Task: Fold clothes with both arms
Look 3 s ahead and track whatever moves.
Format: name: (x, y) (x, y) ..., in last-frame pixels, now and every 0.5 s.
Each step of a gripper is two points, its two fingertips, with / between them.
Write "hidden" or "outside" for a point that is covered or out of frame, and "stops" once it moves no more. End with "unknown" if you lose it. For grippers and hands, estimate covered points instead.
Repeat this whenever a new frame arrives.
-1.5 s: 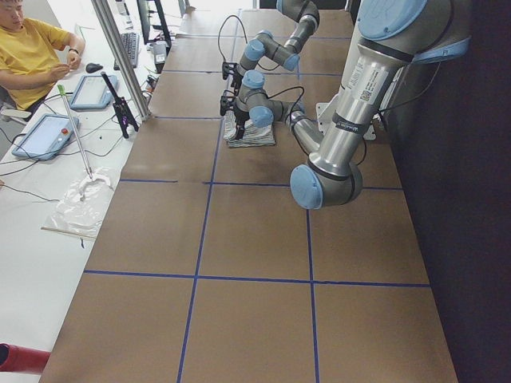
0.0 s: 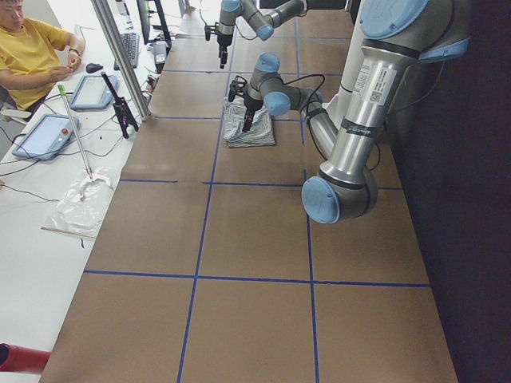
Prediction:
robot's left gripper: (244, 131)/(248, 116) (237, 149)/(245, 134) (224, 207)/(233, 187) (237, 284)/(245, 255) (254, 295)/(259, 264) stops
robot's right gripper: (222, 67)/(220, 58) (235, 36)/(231, 27) (254, 19)/(251, 11) (268, 13)/(268, 6) stops

